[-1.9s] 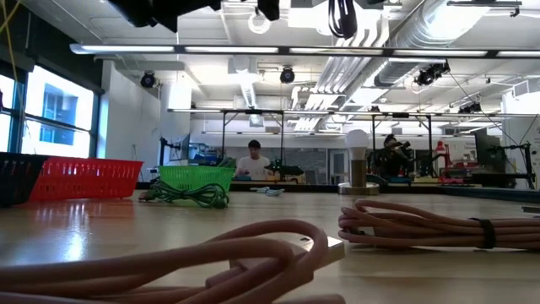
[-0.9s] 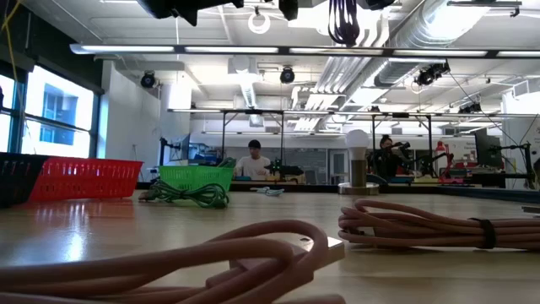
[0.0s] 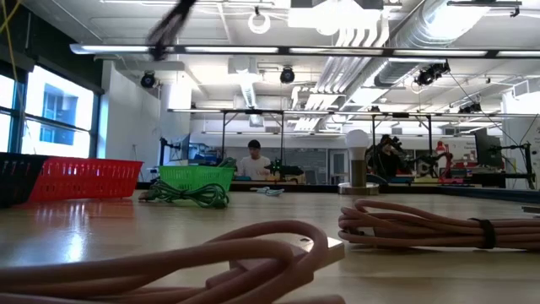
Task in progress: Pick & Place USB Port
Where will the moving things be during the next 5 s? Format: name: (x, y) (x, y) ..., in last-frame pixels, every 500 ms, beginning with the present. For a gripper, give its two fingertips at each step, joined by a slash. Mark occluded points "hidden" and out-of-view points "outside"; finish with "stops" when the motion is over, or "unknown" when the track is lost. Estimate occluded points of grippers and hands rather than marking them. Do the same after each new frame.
black coiled USB cable: (175, 17) (51, 49) (7, 52) (3, 104) (7, 149) stops
robot's left gripper: (197, 3)/(198, 2) (71, 50)/(72, 50) outside outside outside (51, 21)/(58, 2) (206, 4)/outside (243, 61)/(230, 36) (221, 54)/(205, 27) (174, 3)/outside outside
robot's right gripper: outside outside outside outside outside outside outside outside (538, 75)/(489, 93) (538, 175)/(486, 172) (538, 199)/(494, 199)

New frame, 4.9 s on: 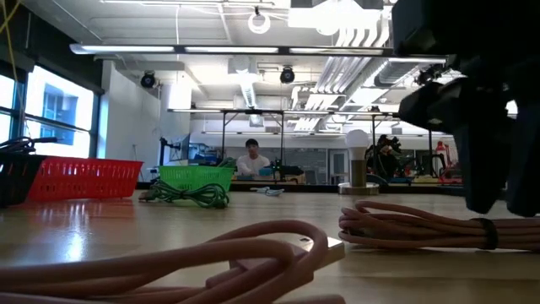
red coiled USB cable: (457, 230) (457, 230) (417, 197) (376, 165) hidden hidden hidden hidden (299, 4) (184, 34) (84, 103)
robot's left gripper: outside outside outside outside outside outside outside outside outside (177, 12)/(177, 12) (95, 91)/(95, 91)
robot's right gripper: (528, 215)/(487, 212) outside/(508, 190) outside/(515, 248) (417, 200)/(414, 199) outside outside outside outside outside outside outside

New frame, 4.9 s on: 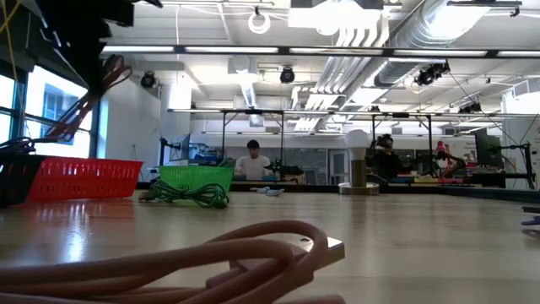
red coiled USB cable: (86, 100) (74, 115) (69, 142) (77, 150) (85, 159) (89, 164) stops
dark purple coiled USB cable: (535, 217) (535, 217) (535, 217) (535, 217) (535, 217) (535, 217) (535, 217) (535, 217) (535, 215) (536, 212) (524, 193)
robot's left gripper: (100, 89)/(100, 89) (94, 99)/(94, 99) (76, 137)/(76, 137) (70, 141)/(71, 143) (69, 139)/(72, 145) (131, 76)/(137, 75) (192, 29)/(198, 22) (204, 46)/(209, 40) (224, 49)/(230, 35) (230, 43)/(236, 27) (229, 46)/(234, 29)
robot's right gripper: outside outside outside outside outside (342, 8)/(336, 6) (499, 33)/(479, 48) outside outside outside outside

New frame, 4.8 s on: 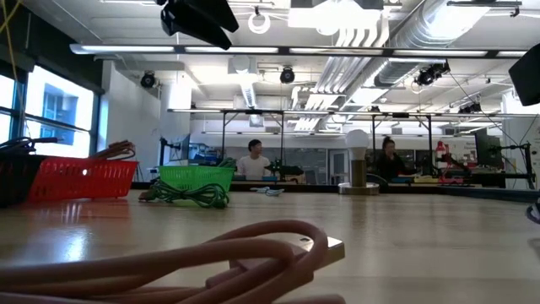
dark purple coiled USB cable: (537, 211) (505, 166) (474, 121) (451, 3) hidden hidden hidden hidden hidden (120, 32) (52, 52)
robot's left gripper: (229, 45)/(235, 29) (229, 46)/(235, 30) (264, 16)/outside outside outside outside outside outside outside outside (59, 46)/(59, 46)
robot's right gripper: outside outside (470, 126)/(470, 126) outside outside outside outside outside outside outside outside

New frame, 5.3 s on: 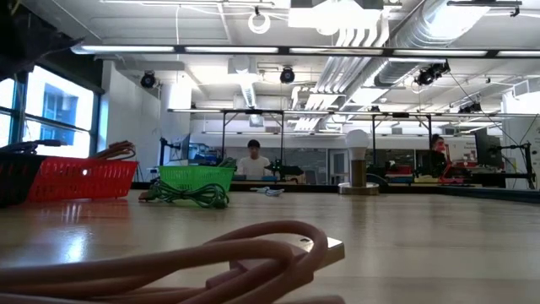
dark purple coiled USB cable: (27, 56) hidden hidden (12, 139) stops
green coiled USB cable: (185, 194) (185, 194) (185, 194) (185, 194) (185, 194) (185, 194) (185, 194) (185, 194) (185, 194) (186, 194) (201, 171)
robot's left gripper: (20, 54)/(20, 53) outside outside outside (27, 31)/(24, 6) outside outside (187, 64)/(174, 57) (188, 161)/(173, 162) (181, 203)/(164, 205) (183, 200)/(183, 200)
robot's right gripper: outside (348, 7)/(343, 7) outside/(337, 0) outside (345, 1)/(339, 2) outside (241, 19)/(240, 29) outside outside outside outside

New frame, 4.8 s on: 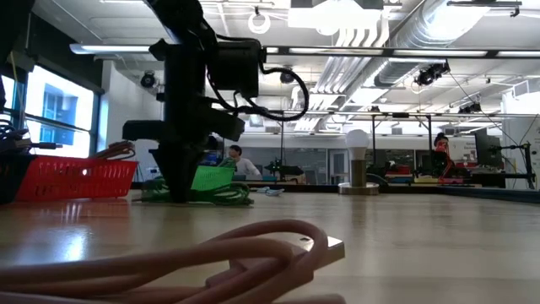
green coiled USB cable: (193, 194) (217, 124) (202, 106) (195, 134) (199, 163) (200, 166) stops
robot's left gripper: (177, 210)/(175, 210) (208, 139)/(208, 139) (199, 96)/(200, 96) (197, 150)/(197, 150) (195, 166)/(198, 166) (216, 140)/(222, 137) (249, 111)/(246, 114) (246, 135)/(239, 139) (260, 160)/(253, 164) (269, 167)/(267, 168) (257, 167)/(256, 167)
robot's right gripper: outside outside outside outside outside outside outside outside outside outside/(362, 6) (374, 34)/(363, 39)

